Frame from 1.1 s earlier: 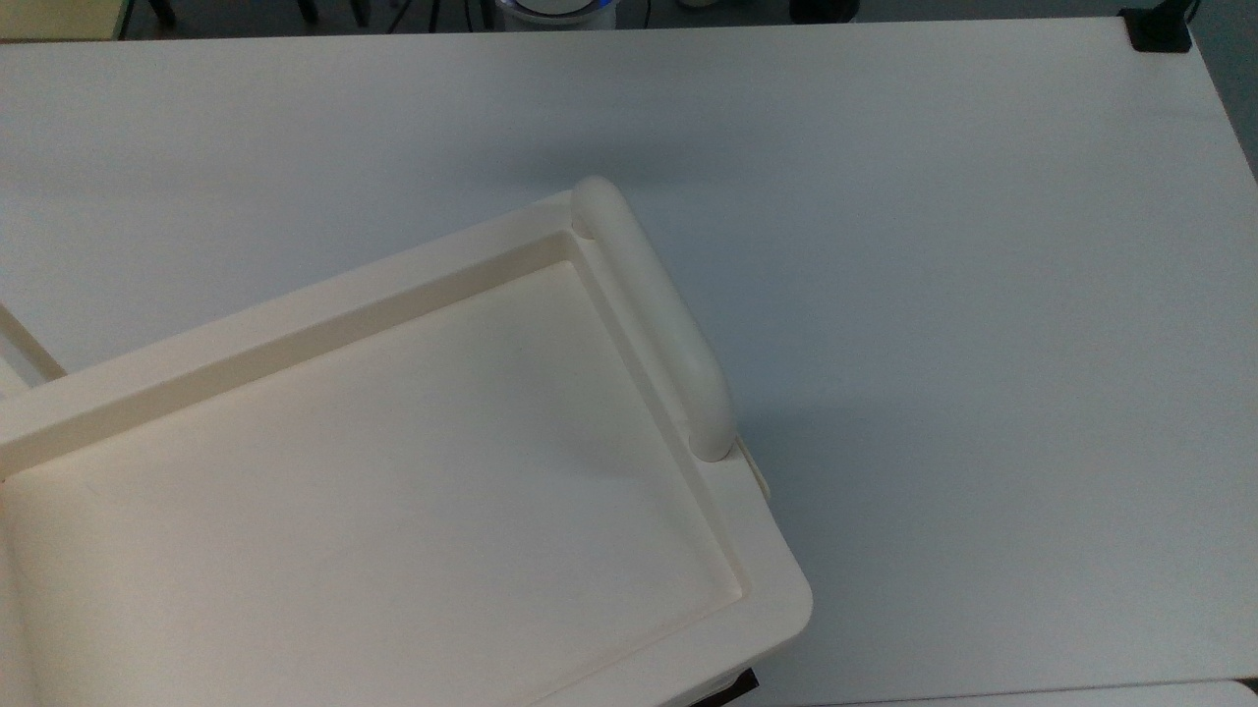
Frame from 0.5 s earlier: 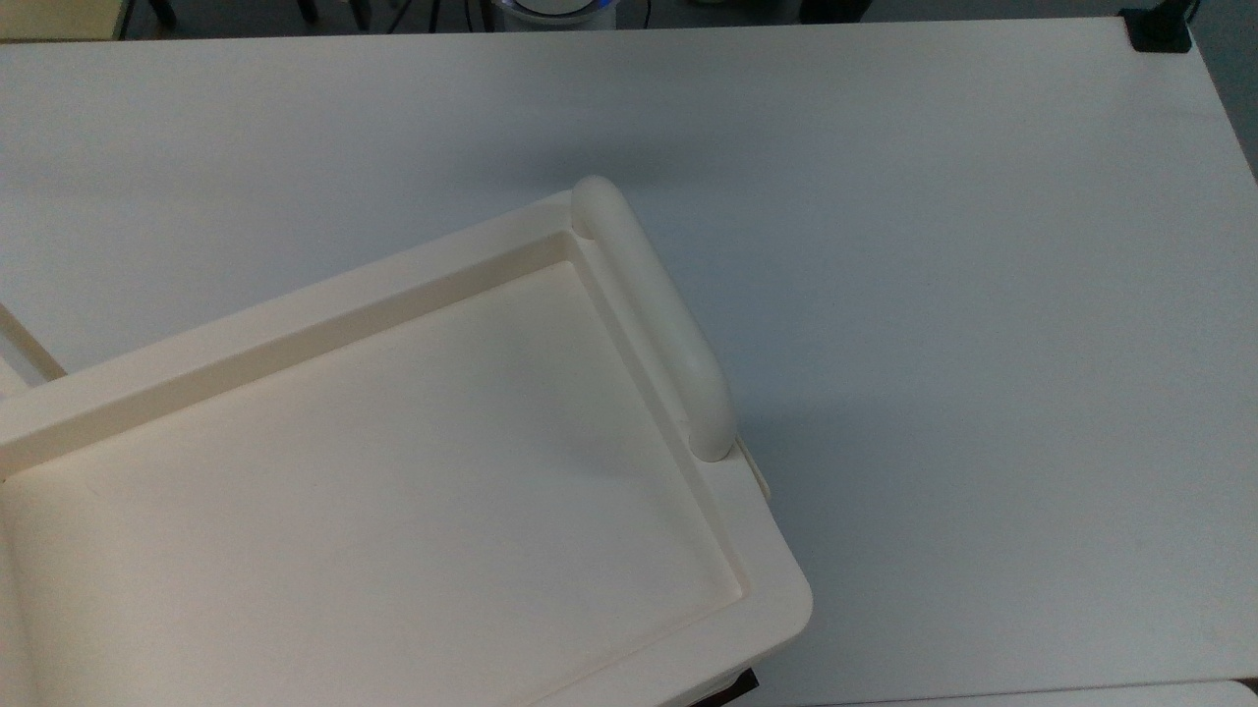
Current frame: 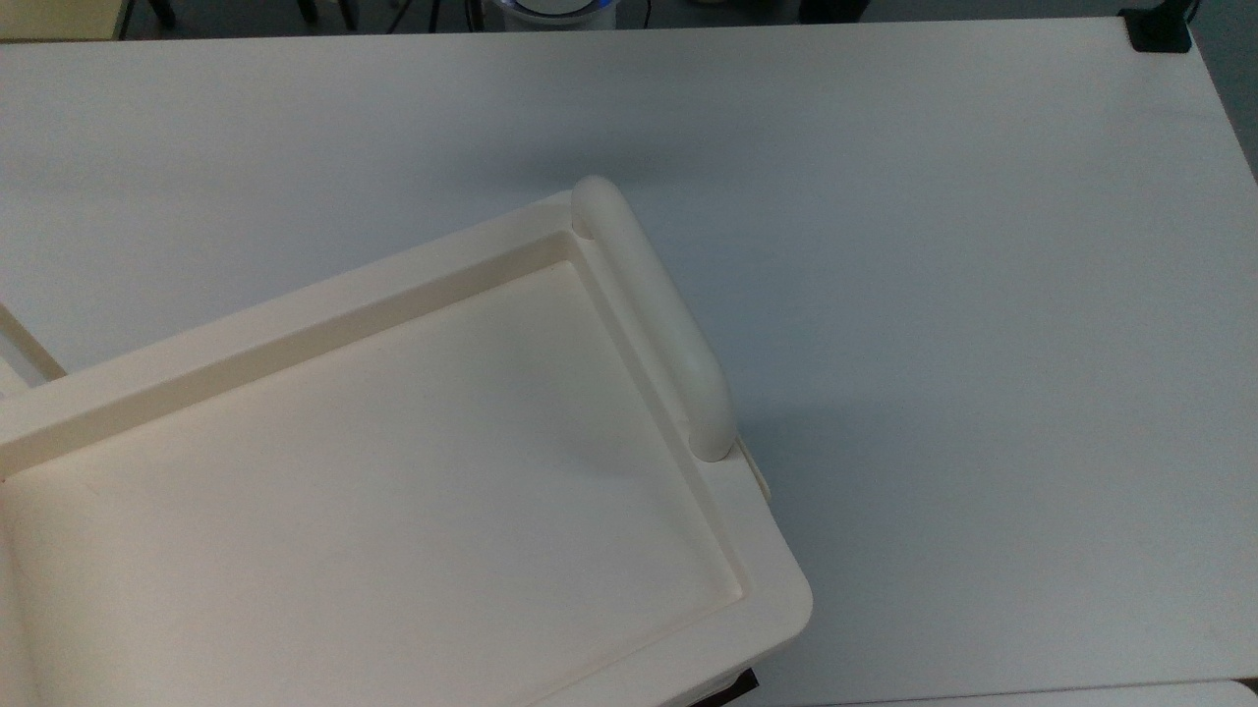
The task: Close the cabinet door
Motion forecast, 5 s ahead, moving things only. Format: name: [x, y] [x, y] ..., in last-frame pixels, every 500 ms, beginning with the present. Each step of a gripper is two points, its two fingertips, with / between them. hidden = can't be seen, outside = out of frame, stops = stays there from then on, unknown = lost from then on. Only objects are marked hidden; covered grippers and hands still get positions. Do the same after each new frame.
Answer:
cream cabinet door: [16, 367] [16, 367] [16, 367] [16, 367] [16, 367] [16, 367] [21, 362] [39, 347] [106, 311] [229, 304] hidden
gripper: [364, 30]/[479, 29] [342, 56]/[383, 59] [186, 66]/[187, 67] outside outside outside outside outside outside [174, 275]/[174, 276] [336, 332]/[337, 332]

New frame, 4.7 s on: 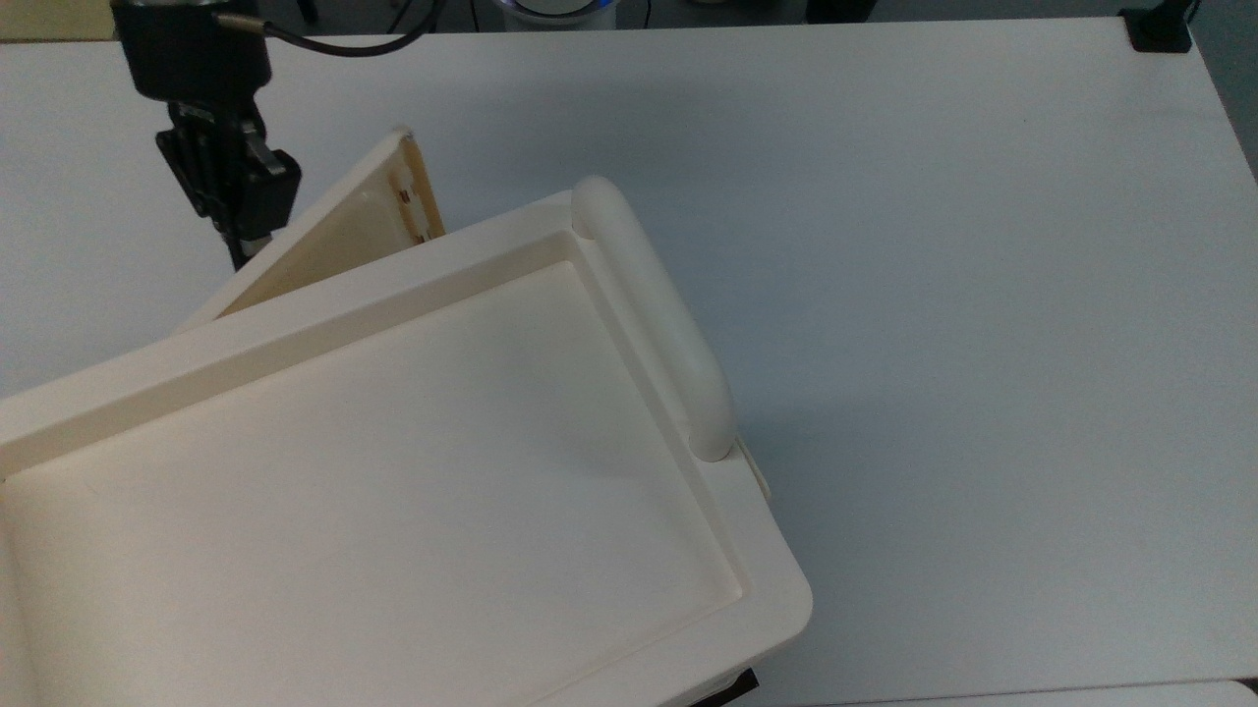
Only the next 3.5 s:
gripper: [251, 286]/[252, 286] [359, 356]/[360, 356] [346, 368]/[347, 368] [346, 378]/[347, 378] [408, 292]/[409, 293] [435, 94]/[454, 96] [436, 15]/[537, 24] [407, 24]/[524, 23]

